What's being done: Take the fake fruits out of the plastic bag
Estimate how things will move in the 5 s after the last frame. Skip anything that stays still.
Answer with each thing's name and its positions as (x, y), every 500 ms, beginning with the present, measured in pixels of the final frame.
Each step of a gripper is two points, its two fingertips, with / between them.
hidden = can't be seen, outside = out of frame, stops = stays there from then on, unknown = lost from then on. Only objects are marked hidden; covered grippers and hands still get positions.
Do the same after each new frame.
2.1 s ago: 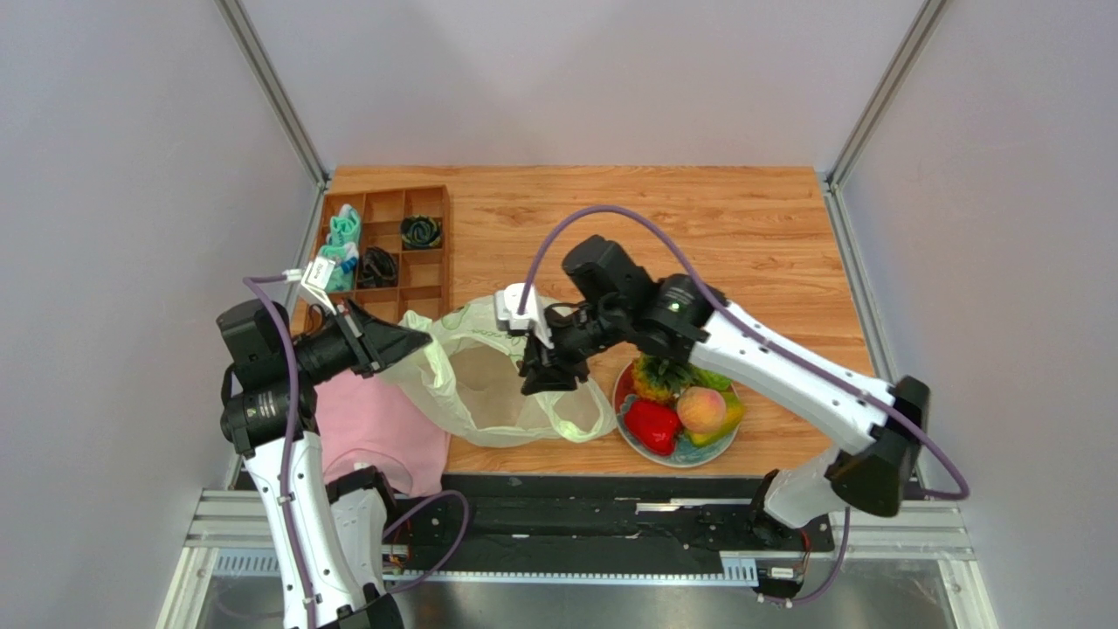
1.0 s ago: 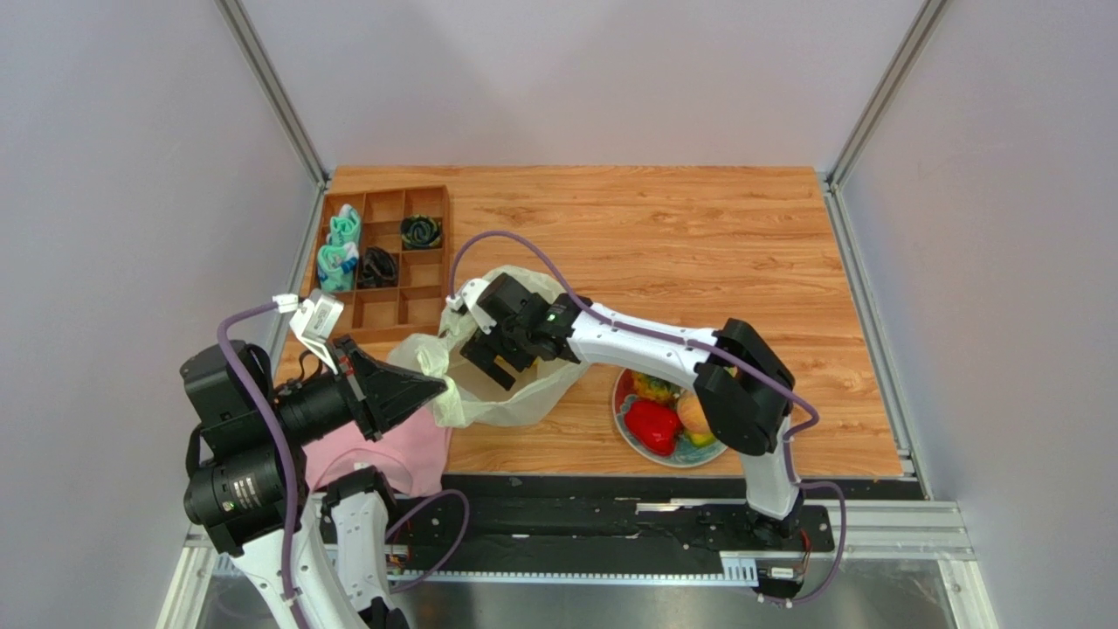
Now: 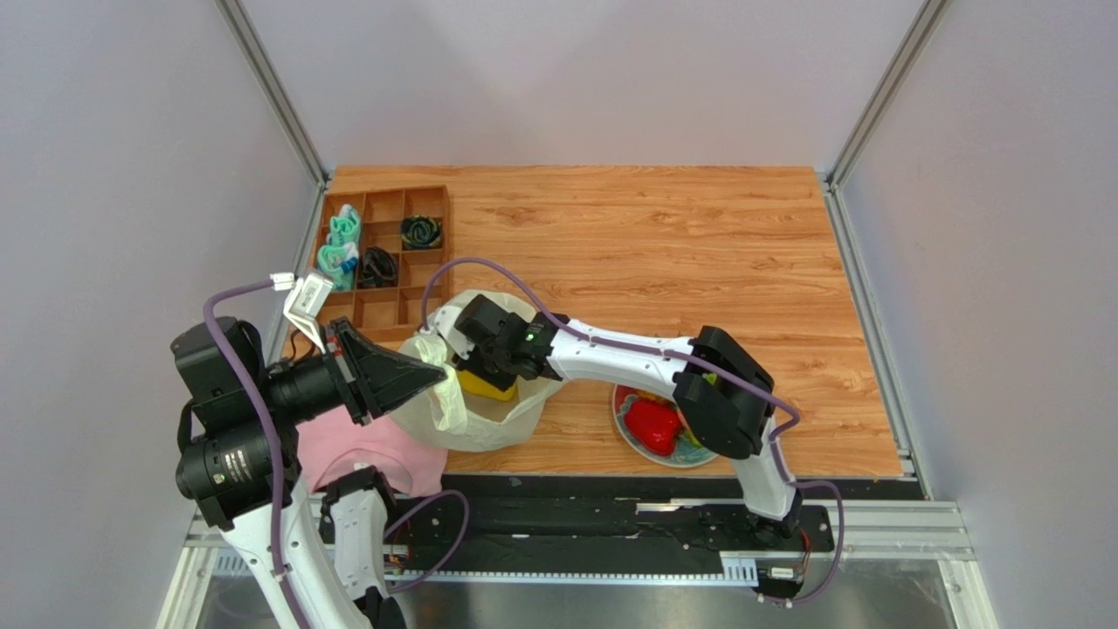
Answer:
pale green plastic bag: (475, 376) (480, 395) (468, 400) (480, 379) (448, 403) (440, 401) (440, 360) (440, 317) (454, 320) (474, 381) (491, 416)
long yellow fruit: (486, 383) (491, 383) (494, 383) (494, 380) hidden hidden (552, 255) (705, 233) (750, 309) (754, 352) (741, 361)
robot's left gripper: (443, 367)/(443, 367) (414, 351)/(414, 351) (403, 350)/(403, 350) (420, 373)/(420, 373) (430, 389)/(430, 389) (427, 381)/(427, 381) (415, 338)/(415, 338) (451, 220)/(451, 220) (499, 199)/(516, 212) (530, 183)/(555, 218) (564, 292)/(577, 299)
robot's right gripper: (489, 378)/(491, 374) (510, 341)/(510, 340) (482, 379)/(482, 377) (462, 391)/(489, 351) (450, 408)/(472, 365) (447, 387)/(458, 357) (512, 279)/(531, 250) (693, 232)/(720, 211) (743, 348)/(764, 327) (756, 350)/(778, 328) (756, 390)/(768, 354)

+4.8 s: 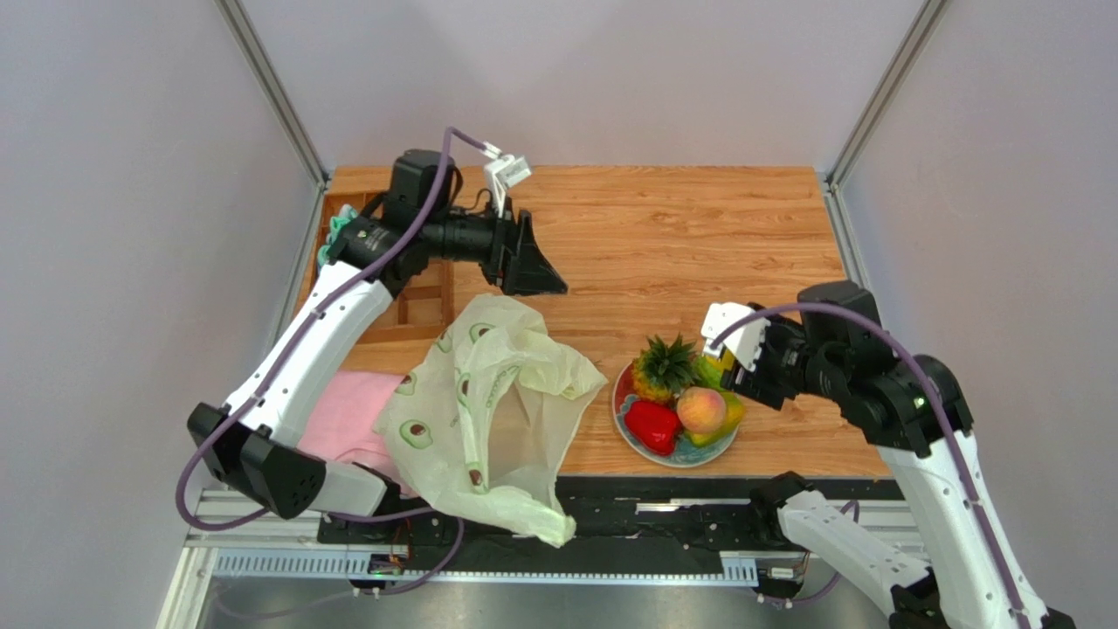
pale green plastic bag: (487, 412) (498, 425) (501, 430) (502, 430) (517, 348) (530, 298) (515, 310) (514, 311) (518, 307) (516, 303) (517, 296)
long yellow fruit: (741, 369) (743, 343) (768, 300) (765, 295) (760, 287) (767, 295) (773, 303) (777, 307) (777, 310) (771, 313) (772, 332)
robot's left gripper: (553, 272)/(568, 287) (599, 288)/(607, 289) (585, 317)/(606, 309) (488, 297)/(515, 309) (522, 247)/(522, 247) (528, 272)/(538, 277) (502, 237)/(528, 245) (556, 264)/(565, 273) (577, 390)/(588, 393) (589, 419)/(607, 425) (603, 416)/(614, 415)
robot's right gripper: (741, 375)/(754, 339) (757, 373)/(775, 341) (782, 313)/(814, 287) (770, 319)/(801, 296) (764, 314)/(794, 290) (771, 321)/(803, 299) (775, 331)/(807, 311) (777, 333)/(810, 316) (775, 338)/(808, 320) (766, 339)/(797, 323) (763, 357)/(794, 341)

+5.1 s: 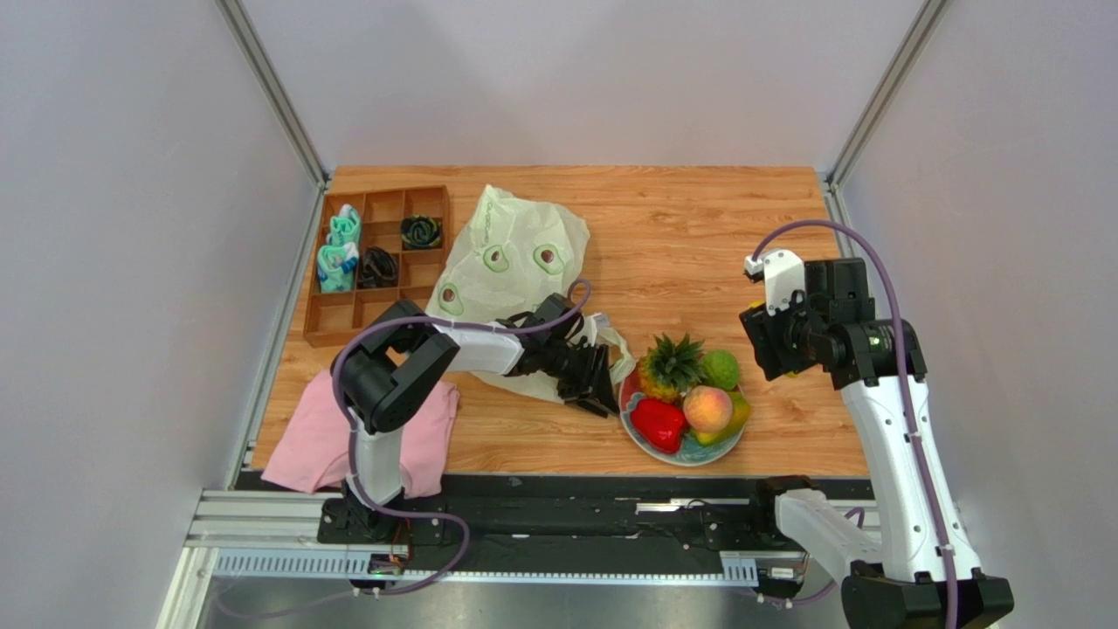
pale green plastic bag: (517, 294) (518, 293) (521, 292) (518, 291) (510, 289) (491, 281) (500, 282) stops
long yellow fruit: (774, 339) (774, 343) (774, 346) (774, 346) (768, 343) (728, 319) (676, 291) (658, 319) (661, 334) (657, 333) (675, 311)
peach: (707, 409) (711, 409) (716, 408) (710, 408) (687, 409) (652, 404) (652, 404) (651, 406) (648, 432) (658, 484) (655, 484)
round plate: (681, 411) (687, 410) (691, 409) (686, 409) (667, 409) (638, 404) stops
small pineapple: (669, 369) (675, 368) (680, 366) (679, 364) (660, 364) (629, 356) (629, 356) (629, 357) (627, 365) (618, 371) (627, 365)
red bell pepper: (659, 425) (662, 424) (667, 422) (661, 421) (638, 418) (604, 409) (604, 409) (604, 409) (601, 412) (602, 423) (606, 421)
bumpy green fruit: (720, 369) (724, 369) (730, 370) (728, 372) (711, 375) (683, 374) stops
yellow-green mango: (725, 418) (729, 418) (733, 418) (727, 419) (704, 422) (669, 419) stops
robot's left gripper: (609, 414)/(619, 413) (617, 410)/(624, 408) (632, 403)/(633, 403) (632, 405)/(632, 405) (607, 396)/(607, 396) (573, 387)/(585, 384) (572, 374)/(589, 373) (575, 346)/(590, 347) (574, 331)/(589, 333) (578, 328)/(593, 329) (575, 324)/(590, 324)
robot's right gripper: (762, 360)/(793, 344) (760, 362)/(791, 346) (759, 365)/(790, 349) (759, 365)/(790, 350) (759, 365)/(790, 349) (716, 332)/(741, 319) (663, 302)/(683, 301) (643, 333)/(663, 336) (645, 346)/(665, 351) (638, 343)/(671, 353) (650, 314)/(685, 323)

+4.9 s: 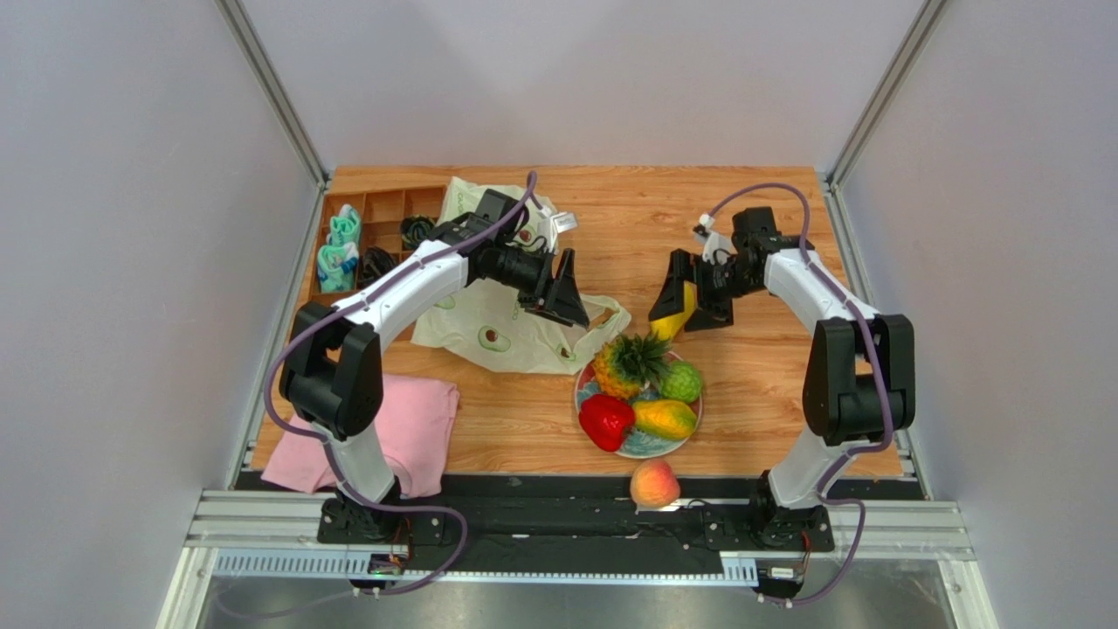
long yellow fruit: (674, 311) (685, 308) (674, 289) (668, 268) (664, 259) (673, 289) (662, 317) (659, 330) (674, 315) (666, 309) (664, 319)
robot's right gripper: (650, 317)/(684, 327) (670, 303)/(710, 311) (657, 291)/(694, 305) (644, 264)/(668, 287) (649, 269)/(664, 281) (664, 325)/(680, 327) (654, 351)/(669, 353) (654, 355)/(678, 355) (658, 347)/(686, 341) (668, 305)/(705, 291) (647, 309)/(665, 302)

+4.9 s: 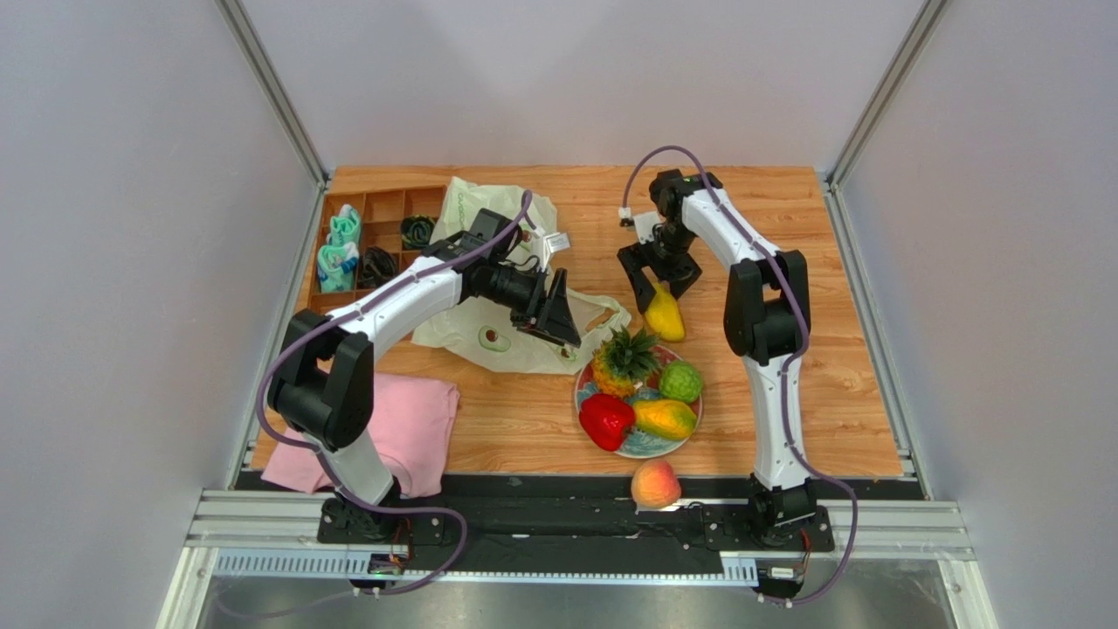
long yellow fruit: (664, 314) (662, 332) (658, 348) (659, 355) stops
robot's left gripper: (566, 343)/(581, 343) (565, 343)/(580, 343) (565, 343)/(580, 343) (566, 342)/(580, 343) (566, 342)/(580, 343) (548, 319)/(567, 323) (503, 278)/(524, 284) (483, 270)/(505, 277) (481, 268)/(502, 274) (494, 268)/(511, 269) (495, 259)/(513, 259)
robot's right gripper: (645, 310)/(675, 299) (645, 315)/(664, 311) (640, 342)/(659, 340) (635, 346)/(666, 343) (650, 331)/(685, 328) (682, 393)/(702, 337) (677, 505)/(636, 462) (682, 503)/(641, 467) (668, 497)/(642, 473) (669, 463)/(649, 427) (689, 429)/(680, 393)

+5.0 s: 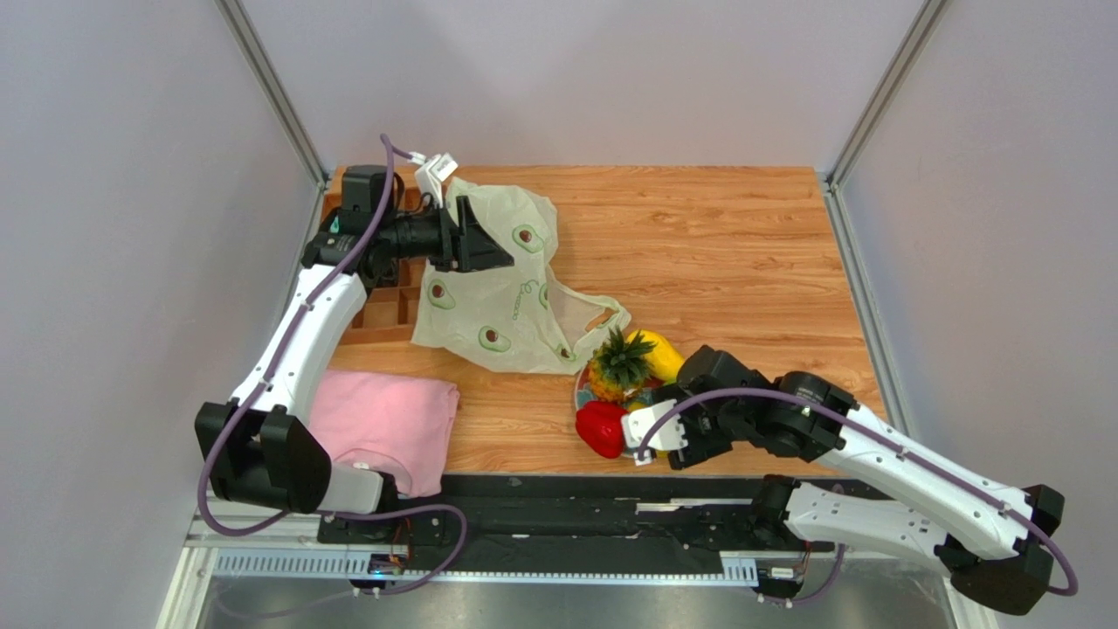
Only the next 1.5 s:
robot's left gripper: (495, 258)/(513, 259) (496, 261)/(514, 261) (497, 261)/(514, 261) (432, 226)/(472, 241)
robot's right gripper: (691, 432)/(681, 397) (670, 415)/(659, 379) (698, 412)/(694, 353) (766, 330)/(824, 321)

